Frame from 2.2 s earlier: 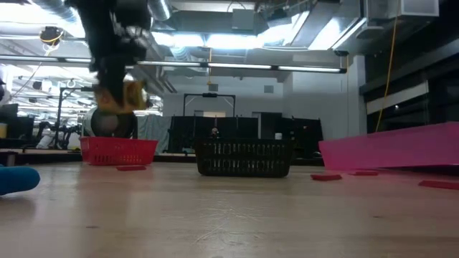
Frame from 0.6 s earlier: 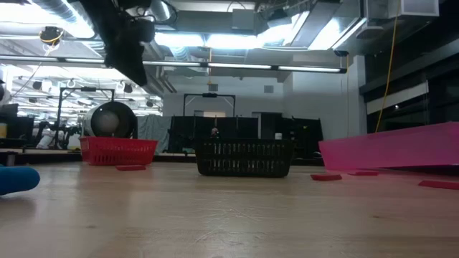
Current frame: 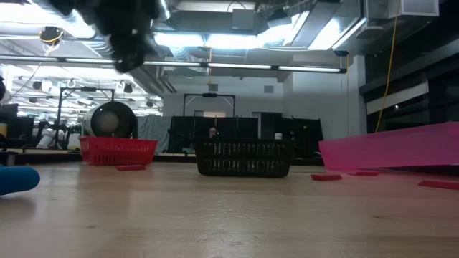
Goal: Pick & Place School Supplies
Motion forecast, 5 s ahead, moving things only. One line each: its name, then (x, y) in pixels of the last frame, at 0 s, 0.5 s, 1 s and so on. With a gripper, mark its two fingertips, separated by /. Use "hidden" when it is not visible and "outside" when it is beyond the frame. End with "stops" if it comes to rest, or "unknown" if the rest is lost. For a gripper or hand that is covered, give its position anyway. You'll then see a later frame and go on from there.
pink plastic bin: (397, 147) (397, 147) (397, 147) (397, 147) (394, 147) (377, 155) stops
red eraser: (364, 173) (364, 173) (364, 173) (364, 173) (364, 173) (358, 173) stops
robot's left gripper: (157, 51)/(156, 36) (178, 28)/(179, 14) (179, 20)/(179, 7) (178, 19)/(178, 6) (178, 19)/(178, 7) (177, 19)/(178, 7) (176, 16)/(175, 3) (174, 14)/(175, 1) (175, 15)/(175, 1) (175, 14)/(175, 1) (174, 4)/outside
robot's right gripper: outside (359, 52)/(370, 52) (364, 99)/(367, 98) (366, 115)/(373, 111) (378, 128)/(382, 126) (338, 130)/(338, 130) (329, 131)/(330, 131) (332, 132)/(333, 132) (330, 126)/(333, 126) (303, 97)/(313, 102) (326, 73)/(328, 82)

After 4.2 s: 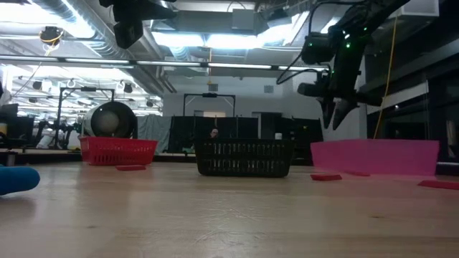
robot's left gripper: (175, 14)/(175, 1) (176, 17)/(177, 5) outside outside outside stops
robot's right gripper: (328, 118)/(336, 119) (281, 79)/(288, 86) (374, 60)/(376, 71) (424, 110)/(437, 116) (443, 151)/outside (429, 157)/(446, 161) (431, 157)/(448, 162) (420, 148)/(437, 153) (430, 149)/(447, 153) (434, 151)/(453, 155) (440, 163)/(458, 166)

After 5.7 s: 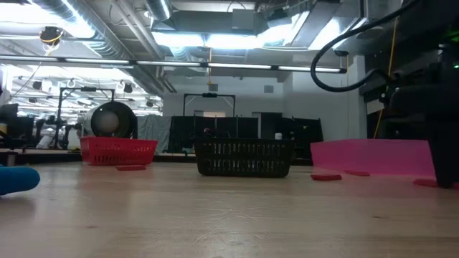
red eraser: (438, 184) (429, 184) (428, 184) (428, 184) (429, 182) (427, 174) (384, 110) (337, 107) (290, 114) (268, 118) (270, 139)
robot's right gripper: (448, 170)/outside (422, 155)/(435, 158) (413, 153)/(426, 156) (413, 159)/(426, 163) (420, 165)/(433, 167) (428, 169)/(439, 170) (391, 119)/(392, 120) (265, 63)/(266, 65) (256, 100)/(262, 105) (249, 96)/(261, 107) (252, 101)/(264, 110)

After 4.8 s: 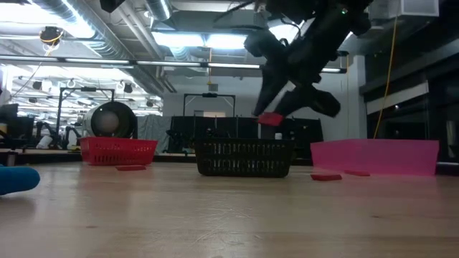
red eraser: (270, 119) (270, 161) stops
red eraser: (326, 177) (326, 177) (326, 177) (326, 177) (326, 177) (326, 177) (326, 177) (326, 177) (327, 177) (306, 128) (276, 103)
robot's right gripper: (255, 103)/(268, 112) (253, 94)/(265, 104) (350, 107)/(344, 109) (334, 132)/(329, 131) (329, 138)/(324, 138) (331, 142)/(321, 141) (329, 164)/(319, 161) (330, 172)/(321, 170) (329, 172)/(326, 171) (338, 146)/(336, 148) (255, 74)/(257, 78)

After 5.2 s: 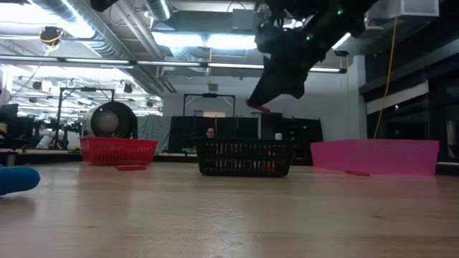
red eraser: (260, 108) (256, 156) (255, 166) stops
red eraser: (357, 173) (357, 173) (357, 173) (357, 173) (357, 173) (357, 173) (357, 173) (360, 173) (360, 173) (342, 164) (300, 118)
robot's right gripper: (251, 92)/(254, 95) (266, 105)/(273, 111) (320, 114)/(338, 118) (351, 134)/(370, 134) (350, 149)/(372, 150) (346, 148)/(367, 149) (346, 150)/(366, 151) (352, 160)/(373, 161) (354, 161)/(367, 161) (348, 159)/(357, 160) (296, 83)/(304, 89)

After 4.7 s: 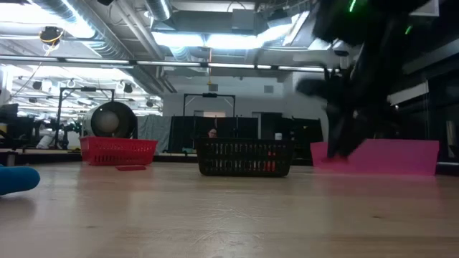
red eraser: (334, 161) (278, 90) (270, 125) (262, 159) (260, 166) stops
red eraser: (131, 168) (131, 168) (131, 168) (131, 168) (131, 168) (131, 168) (141, 160) (188, 116) (226, 88) (228, 127) (229, 166)
robot's left gripper: outside outside outside (95, 73)/(101, 67) (116, 119)/(129, 114) (127, 152)/(141, 151) (126, 167)/(137, 169) (146, 155)/(148, 154) (222, 71)/(223, 69) (208, 69)/(210, 61) (15, 81)/(18, 62)
robot's right gripper: (334, 144)/(342, 147) (277, 72)/(284, 78) (248, 100)/(259, 108) (248, 81)/(263, 95) (255, 34)/(270, 53) (263, 1)/(277, 24) outside/(281, 10) outside/(281, 6) outside/(282, 2) outside/(283, 3) outside

